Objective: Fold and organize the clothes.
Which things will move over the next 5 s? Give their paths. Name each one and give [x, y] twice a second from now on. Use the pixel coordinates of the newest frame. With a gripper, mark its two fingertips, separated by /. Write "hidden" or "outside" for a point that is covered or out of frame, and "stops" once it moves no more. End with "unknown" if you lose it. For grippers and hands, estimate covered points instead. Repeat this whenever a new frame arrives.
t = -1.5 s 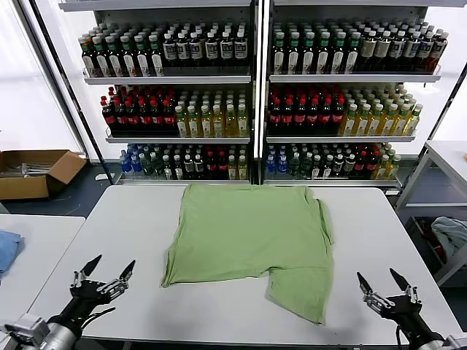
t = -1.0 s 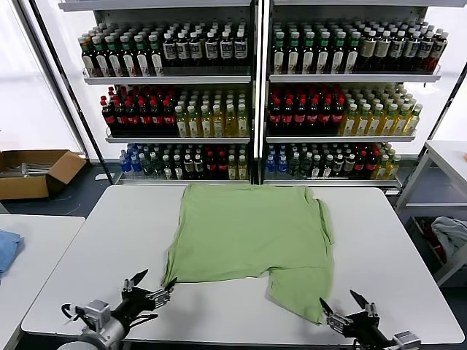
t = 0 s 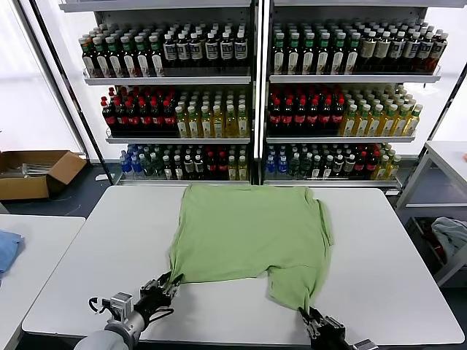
green polo shirt: [250, 237] [250, 245] [250, 253] [250, 256] [250, 245] [250, 238] [250, 237] [250, 237] [250, 237] [250, 241] [245, 265]
robot's left gripper: [172, 278]/[181, 280] [174, 278]/[176, 279] [168, 288]/[170, 289] [163, 298]/[165, 299] [170, 264]/[172, 264] [175, 243]/[177, 243] [156, 246]/[170, 248] [150, 260]/[176, 262] [164, 265]/[181, 266] [173, 272]/[175, 273] [154, 307]/[155, 308]
robot's right gripper: [305, 308]/[303, 309] [311, 307]/[309, 307] [320, 329]/[318, 330] [325, 310]/[323, 310] [326, 250]/[324, 251] [310, 227]/[308, 228] [323, 240]/[307, 243] [337, 272]/[312, 275] [328, 277]/[319, 278] [329, 281]/[327, 281] [334, 315]/[330, 316]

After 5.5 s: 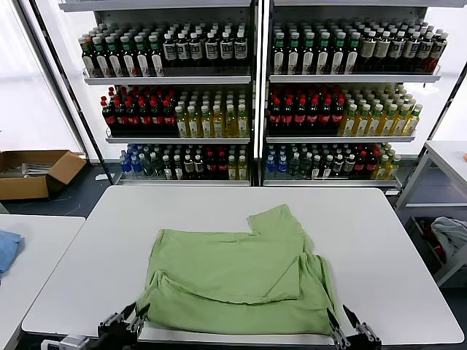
green polo shirt: [241, 278] [241, 278] [241, 278] [240, 277] [239, 277] [236, 276] [233, 275] [231, 279] [231, 289] [231, 294] [231, 294]
robot's left gripper: [134, 300]/[148, 302] [136, 261]/[162, 269] [152, 236]/[174, 243] [155, 230]/[176, 236] [160, 233]/[175, 237] [165, 238]/[167, 239] [166, 227]/[167, 227] [157, 238]/[158, 238] [140, 268]/[148, 270] [118, 274]/[144, 276] [124, 289]/[154, 285]
robot's right gripper: [347, 288]/[325, 292] [329, 233]/[303, 239] [312, 212]/[290, 217] [298, 207]/[277, 212] [285, 208]/[273, 210] [278, 207]/[276, 207] [283, 205]/[281, 205] [303, 238]/[301, 238] [327, 265]/[317, 267] [398, 261]/[368, 262] [420, 265]/[387, 264]

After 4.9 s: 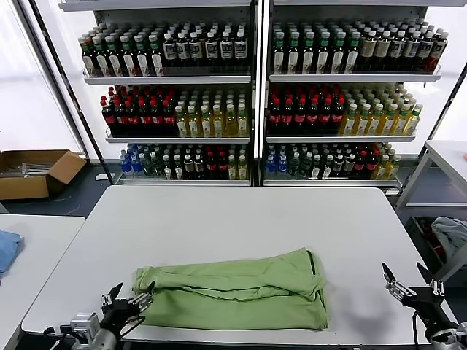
green polo shirt: [231, 294] [231, 294] [233, 294] [201, 291] [170, 284] [140, 276] [151, 283] [158, 286] stops
robot's left gripper: [123, 286]/[154, 283] [131, 295]/[160, 291] [146, 297]/[158, 296] [120, 277]/[121, 276] [42, 237]/[45, 237] [103, 231]/[105, 232] [163, 269]/[166, 270] [175, 272]/[193, 276] [121, 251]/[150, 253] [103, 269]/[131, 265] [121, 276]/[136, 273]

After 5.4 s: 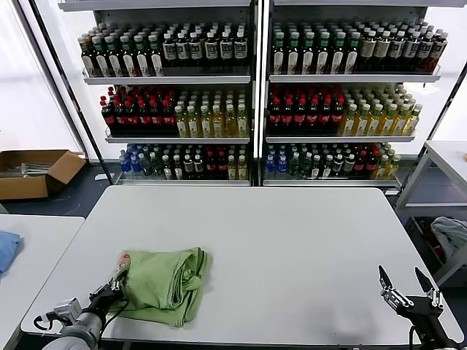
green polo shirt: [158, 285] [90, 269] [60, 257] [99, 259] [146, 266] [169, 268] [177, 271] [177, 271] [176, 271] [208, 279] [241, 283]
robot's left gripper: [122, 274]/[125, 273] [59, 259]/[61, 259] [23, 226]/[26, 226] [139, 248]/[141, 248] [186, 253]/[188, 253] [197, 251]/[205, 250] [159, 233]/[183, 229] [132, 231]/[160, 226] [127, 236]/[155, 230] stops
robot's right gripper: [413, 269]/[379, 266] [414, 264]/[379, 261] [414, 268]/[380, 264] [412, 274]/[377, 270] [400, 273]/[366, 271] [355, 266]/[324, 268] [270, 258]/[243, 264] [220, 264]/[200, 273] [216, 268]/[211, 271] [251, 273]/[249, 274] [287, 266]/[278, 271]

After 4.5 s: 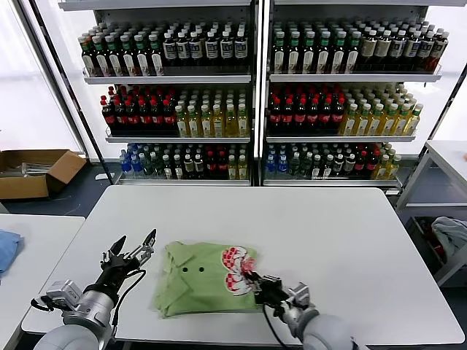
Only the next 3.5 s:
green polo shirt: [208, 279] [241, 283] stops
robot's left gripper: [127, 237]/[155, 231] [128, 238]/[156, 232] [128, 239]/[156, 232] [128, 239]/[157, 233] [125, 242]/[153, 235] [122, 239]/[150, 233] [109, 238]/[138, 232] [87, 237]/[119, 233]
robot's right gripper: [251, 273]/[249, 274] [287, 266]/[278, 271] [278, 266]/[254, 277] [265, 254]/[239, 263] [249, 261]/[224, 273] [259, 229]/[232, 239] [326, 213]/[296, 217] [382, 244]/[349, 245]

